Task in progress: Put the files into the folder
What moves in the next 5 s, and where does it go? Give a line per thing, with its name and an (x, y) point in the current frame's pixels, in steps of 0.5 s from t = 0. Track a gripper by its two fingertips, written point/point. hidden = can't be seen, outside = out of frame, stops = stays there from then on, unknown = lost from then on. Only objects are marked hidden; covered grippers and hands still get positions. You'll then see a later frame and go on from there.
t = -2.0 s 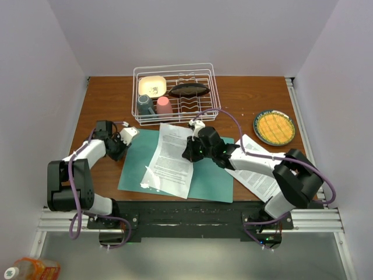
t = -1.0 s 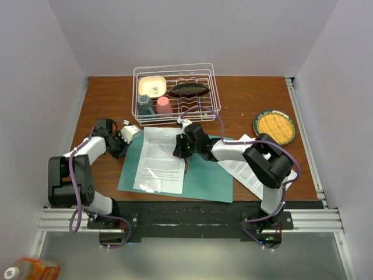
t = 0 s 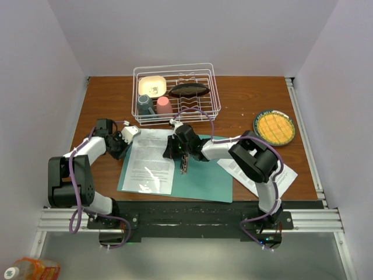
robot's left gripper: (125, 155)/(126, 157) (125, 156)/(126, 157) (125, 157)/(126, 158) (125, 157)/(126, 158) (125, 157)/(126, 158) (125, 157)/(126, 158) (125, 157)/(126, 158) (125, 157)/(126, 158) (125, 157)/(126, 158) (127, 143)/(127, 144) (162, 157)/(162, 158)
robot's right gripper: (164, 156)/(164, 156) (162, 155)/(162, 155) (160, 157)/(160, 157) (162, 156)/(168, 154) (174, 154)/(179, 152) (173, 138)/(179, 138) (169, 142)/(173, 142) (171, 147)/(172, 147) (173, 149)/(174, 149) (181, 143)/(188, 142) (197, 169)/(199, 169)

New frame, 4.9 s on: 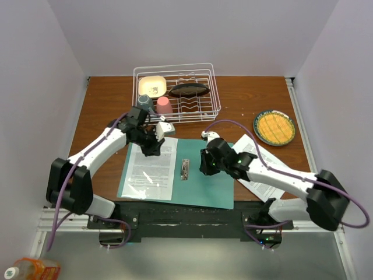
teal folder with metal clip: (178, 171) (178, 172) (178, 167) (179, 159) stops
printed paper sheet: (150, 167) (150, 167) (150, 163) (151, 158) (150, 153) (151, 156) stops
robot's left gripper: (160, 154)/(160, 155) (172, 170)/(173, 170) (178, 169)/(178, 170) (179, 162)/(179, 163) (180, 149)/(181, 150) (178, 153)/(179, 154) (178, 154)/(178, 155) (177, 161)/(177, 161) (181, 164)/(182, 165) stops
robot's right gripper: (200, 169)/(202, 169) (187, 178)/(189, 177) (184, 177)/(186, 177) (188, 158)/(189, 158) (185, 159)/(186, 158) (188, 162)/(192, 162) (192, 158)/(194, 158) (188, 160)/(190, 160) stops

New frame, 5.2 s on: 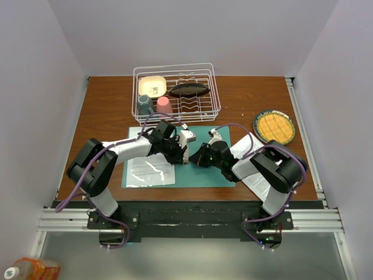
printed paper sheet: (152, 156) (152, 156) (152, 156) (150, 159) (148, 162) (151, 164) stops
robot's left gripper: (183, 163)/(183, 163) (183, 162)/(183, 162) (183, 162)/(183, 162) (185, 161)/(185, 161) (184, 135)/(184, 135) (169, 152)/(169, 152) (166, 156)/(166, 156) (166, 156)/(166, 156) (166, 156)/(166, 156) (166, 156)/(166, 156) (168, 146)/(168, 146)
robot's right gripper: (190, 159)/(190, 159) (190, 159)/(190, 159) (189, 159)/(189, 159) (189, 158)/(189, 158) (187, 161)/(187, 161) (195, 166)/(195, 166) (187, 170)/(187, 170) (178, 164)/(178, 164) (178, 151)/(178, 151) (181, 143)/(183, 143) (215, 138)/(223, 140)

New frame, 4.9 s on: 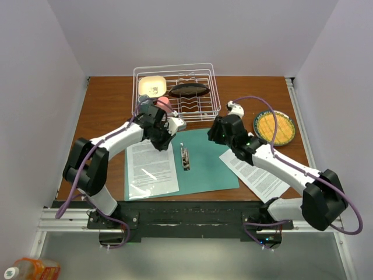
teal folder with metal clip: (180, 163) (180, 163) (173, 164) (159, 166) (152, 167) (152, 167) (152, 167) (155, 165) stops
printed paper sheet: (152, 165) (152, 165) (145, 166) (131, 169) (122, 171) (122, 171) (122, 171) (127, 167) (125, 163) stops
printed paper sheet: (260, 168) (260, 168) (251, 166) (235, 164) (227, 164) (227, 164) (226, 163) (218, 153) (200, 165) stops
robot's left gripper: (167, 149)/(167, 149) (174, 141)/(174, 141) (179, 144)/(179, 144) (177, 146)/(177, 146) (173, 148)/(173, 148) (151, 145)/(151, 145) (150, 160)/(150, 160) (154, 156)/(154, 156) (156, 153)/(156, 153) (170, 135)/(170, 135) (182, 149)/(182, 149)
robot's right gripper: (208, 132)/(216, 134) (237, 154)/(244, 157) (232, 153)/(238, 155) (209, 156)/(214, 156) (201, 157)/(206, 156) (234, 151)/(237, 152) (240, 155)/(243, 156) (230, 144)/(232, 145) (202, 152)/(205, 152) (201, 150)/(208, 148) (215, 167)/(227, 171)

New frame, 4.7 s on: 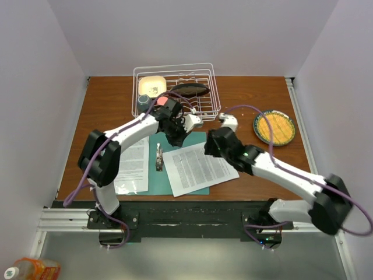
printed paper sheet: (199, 166) (199, 166) (200, 166) (200, 164) (201, 163) (197, 164) (191, 166) (185, 173) (183, 174) (183, 168) (184, 164)
robot's left gripper: (182, 146)/(182, 146) (181, 149)/(181, 149) (182, 149)/(182, 149) (182, 149)/(182, 149) (180, 151)/(180, 151) (154, 135)/(155, 135) (148, 157)/(148, 157) stops
robot's right gripper: (206, 146)/(216, 147) (214, 178)/(226, 184) (209, 176)/(218, 184) (214, 170)/(220, 175) (219, 170)/(219, 170) (213, 161)/(213, 161) (210, 157)/(210, 157) (204, 167)/(204, 167) (200, 160)/(200, 160) (201, 155)/(201, 155) (201, 152)/(201, 152)

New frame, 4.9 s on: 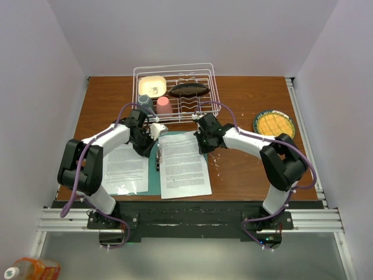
robot's right gripper: (201, 152)/(201, 152) (200, 150)/(200, 150) (203, 154)/(203, 154) (202, 151)/(202, 151) (201, 150)/(201, 150) (200, 151)/(200, 151) (198, 151)/(203, 150) (203, 147)/(210, 145) (189, 138)/(189, 138) (176, 146)/(176, 146) (174, 144)/(174, 144)

